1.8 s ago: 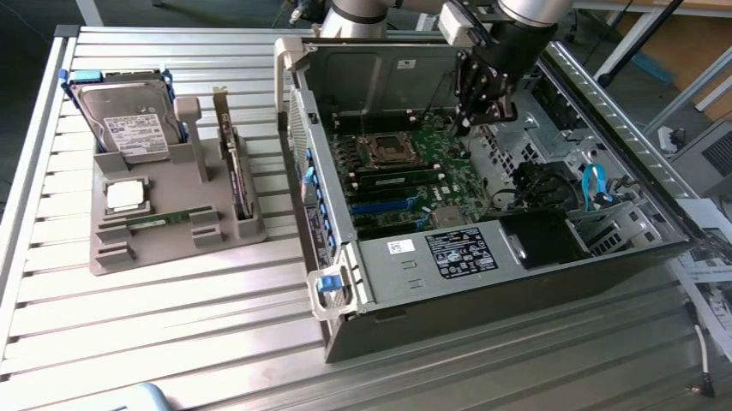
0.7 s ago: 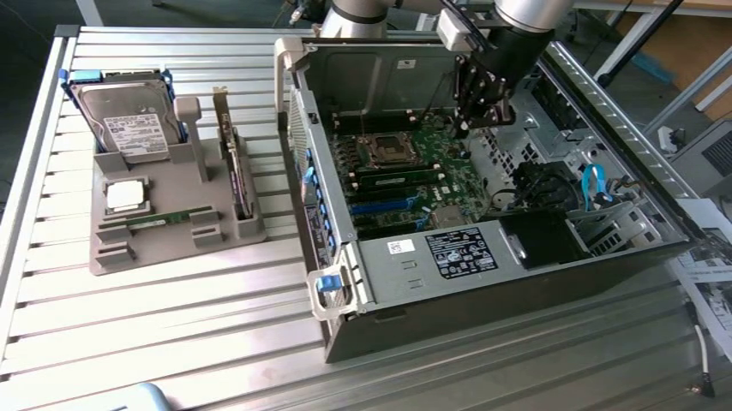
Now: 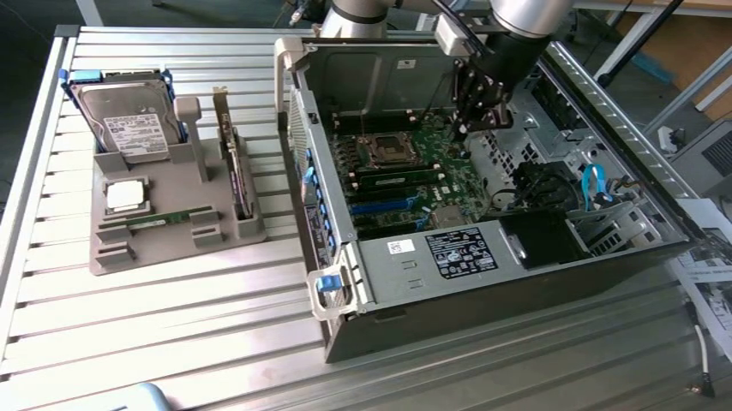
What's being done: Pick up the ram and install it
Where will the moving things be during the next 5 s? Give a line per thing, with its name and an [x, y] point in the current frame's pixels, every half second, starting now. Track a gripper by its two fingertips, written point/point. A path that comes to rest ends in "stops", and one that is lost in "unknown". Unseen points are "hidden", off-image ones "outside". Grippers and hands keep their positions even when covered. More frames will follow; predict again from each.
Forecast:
gripper: [457, 138]/[457, 139] [456, 141]/[456, 141] [455, 143]/[455, 143] [453, 146]/[454, 146] [452, 149]/[452, 149] [450, 152]/[450, 152] [449, 155]/[449, 155] [447, 158]/[447, 158] stops

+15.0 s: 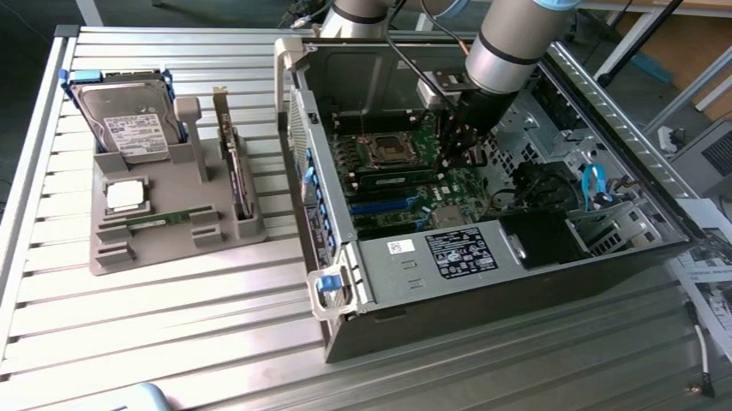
gripper: [441, 171]/[441, 171] [441, 171]/[441, 171] [441, 171]/[441, 171] [441, 171]/[441, 172] [441, 171]/[441, 172] [442, 168]/[442, 169] [444, 164]/[444, 165] [445, 164]/[445, 164] [440, 164]/[440, 165] [432, 165]/[432, 165] [424, 166]/[424, 166]

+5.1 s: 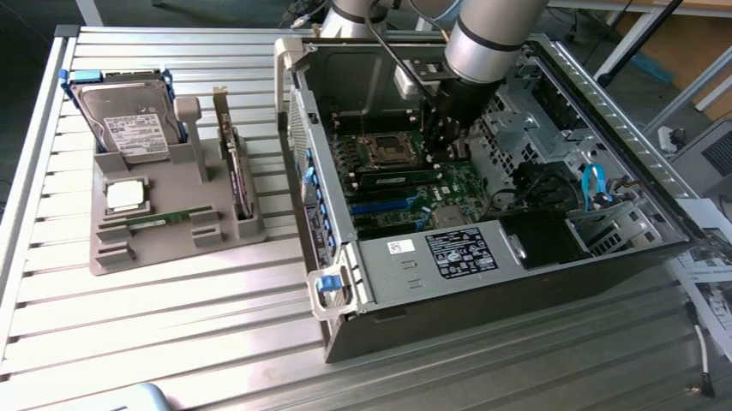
gripper: [422, 166]/[422, 166] [413, 167]/[413, 167] [405, 168]/[405, 168] [397, 168]/[397, 169] [392, 169]/[392, 169] stops

